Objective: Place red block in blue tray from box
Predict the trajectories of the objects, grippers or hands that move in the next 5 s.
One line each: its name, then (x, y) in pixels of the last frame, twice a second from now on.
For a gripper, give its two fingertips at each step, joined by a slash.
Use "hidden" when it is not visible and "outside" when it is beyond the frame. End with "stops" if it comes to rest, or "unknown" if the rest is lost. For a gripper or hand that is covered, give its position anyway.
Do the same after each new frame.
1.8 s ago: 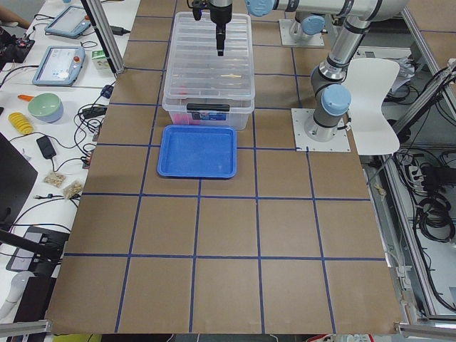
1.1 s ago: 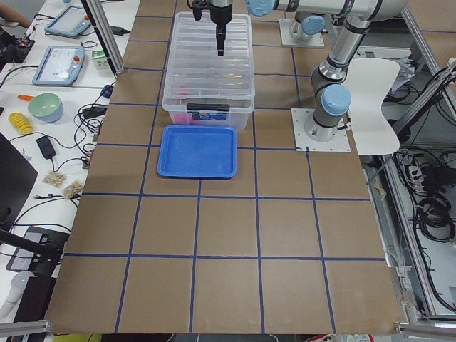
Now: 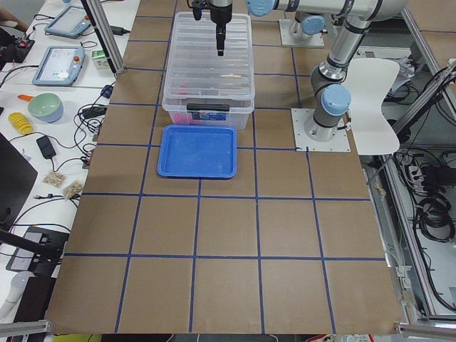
clear plastic box lid: (210, 53) (210, 53) (210, 53) (210, 53) (210, 53) (210, 53) (210, 50) (211, 48) (211, 42) (212, 37) (212, 33)
robot's right gripper: (220, 5)/outside (212, 14)/(214, 5) (210, 18)/(212, 8) (210, 18)/(211, 8) (209, 18)/(210, 8) (208, 18)/(210, 8) (208, 17)/(210, 8) (207, 14)/(209, 5) (207, 9)/outside (207, 5)/outside (208, 1)/outside

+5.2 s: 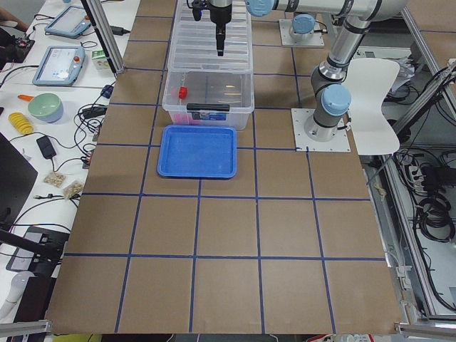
robot's left gripper: (221, 56)/(222, 42) (220, 57)/(221, 43) (217, 74)/(217, 60) (216, 96)/(216, 82) (218, 101)/(217, 88) (219, 104)/(218, 91) (219, 108)/(217, 94) (220, 111)/(217, 97) (221, 114)/(218, 100) (221, 115)/(219, 103) (221, 114)/(219, 107)

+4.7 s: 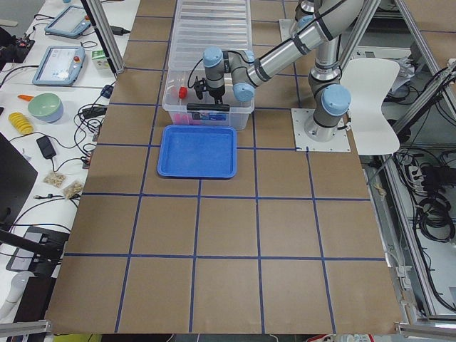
red block: hidden hidden (208, 100) (208, 97) (208, 89) (206, 93) (200, 119) (199, 138) (202, 144) (205, 150) (207, 154)
robot's left gripper: (221, 115)/(219, 104) (220, 113)/(219, 108) (215, 110)/(214, 105) (217, 93)/(216, 88) (218, 84)/(216, 79) (213, 97)/(214, 91) (208, 127)/(210, 121) (204, 145)/(206, 139) (205, 153)/(208, 146) (200, 152)/(205, 135) (202, 130)/(206, 113)

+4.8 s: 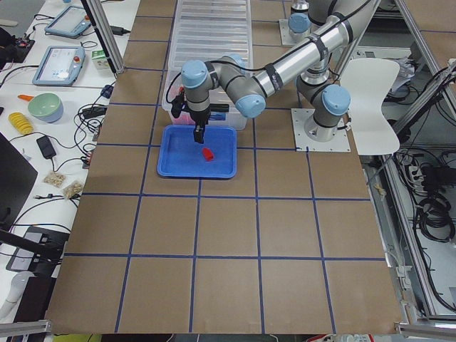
clear plastic box lid: (212, 31) (211, 34) (211, 38) (211, 43) (211, 49) (210, 52) stops
robot's left gripper: (201, 142)/(206, 124) (205, 101)/(208, 85) (210, 65)/(212, 50) (212, 57)/(215, 45) (209, 56)/(210, 41) stops
robot's right gripper: outside outside (214, 3)/outside (213, 8)/outside (213, 13)/(214, 4) (212, 15)/(214, 7) (212, 17)/(215, 9) (209, 10)/(211, 1) outside outside outside

